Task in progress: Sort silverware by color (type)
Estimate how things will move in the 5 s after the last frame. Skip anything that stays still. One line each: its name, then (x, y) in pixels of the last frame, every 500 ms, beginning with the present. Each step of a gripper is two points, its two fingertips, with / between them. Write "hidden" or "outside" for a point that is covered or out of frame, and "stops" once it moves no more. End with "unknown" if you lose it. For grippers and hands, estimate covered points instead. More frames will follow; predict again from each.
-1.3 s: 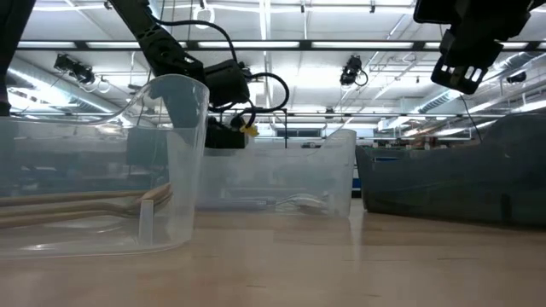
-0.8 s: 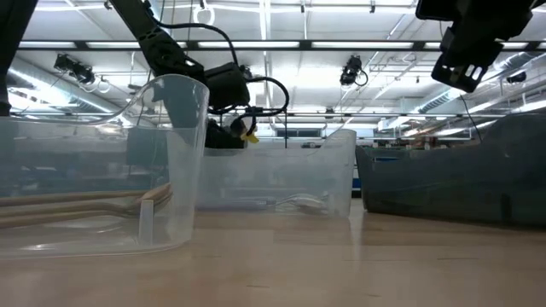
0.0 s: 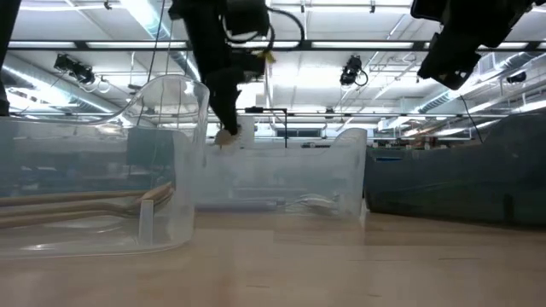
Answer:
metal spoon with purple handle: (206, 151) (218, 119) (229, 101) (241, 101) (252, 122) (251, 168) (254, 191) (258, 203) stops
translucent plastic bin: (271, 180) (271, 180) (271, 180) (271, 180) (271, 180) (266, 180) (257, 179) stops
robot's left gripper: (234, 135)/(234, 135) (251, 96)/(251, 96) (269, 64)/(270, 63) (285, 26)/(286, 25) (304, 79)/(305, 78) (306, 139)/(307, 138) (308, 160)/(314, 155) (321, 93)/(325, 86) (287, 73)/(288, 68) (214, 71)/(213, 68) (165, 75)/(162, 71)
robot's right gripper: (424, 69)/(421, 77) (390, 73)/(387, 79) (396, 56)/(393, 62) (397, 54)/(394, 59) (398, 63)/(394, 67) (396, 67)/(392, 71) (397, 68)/(393, 72) (414, 45)/(410, 50) (420, 18)/(418, 22) (429, 14)/(428, 17) (441, 32)/(440, 34)

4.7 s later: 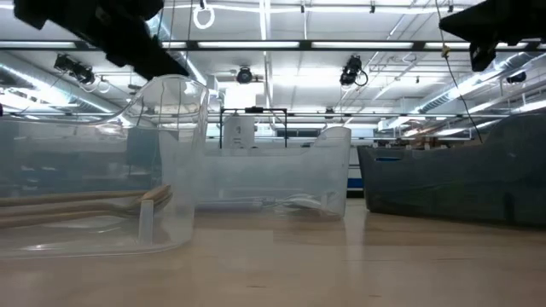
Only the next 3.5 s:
robot's left gripper: (191, 75)/(188, 72) (152, 72)/(149, 68) (124, 72)/(122, 70) (120, 69)/(118, 67) stops
robot's right gripper: (440, 25)/(439, 28) (435, 39)/(435, 39) (423, 58)/(423, 59) (424, 53)/(424, 54) stops

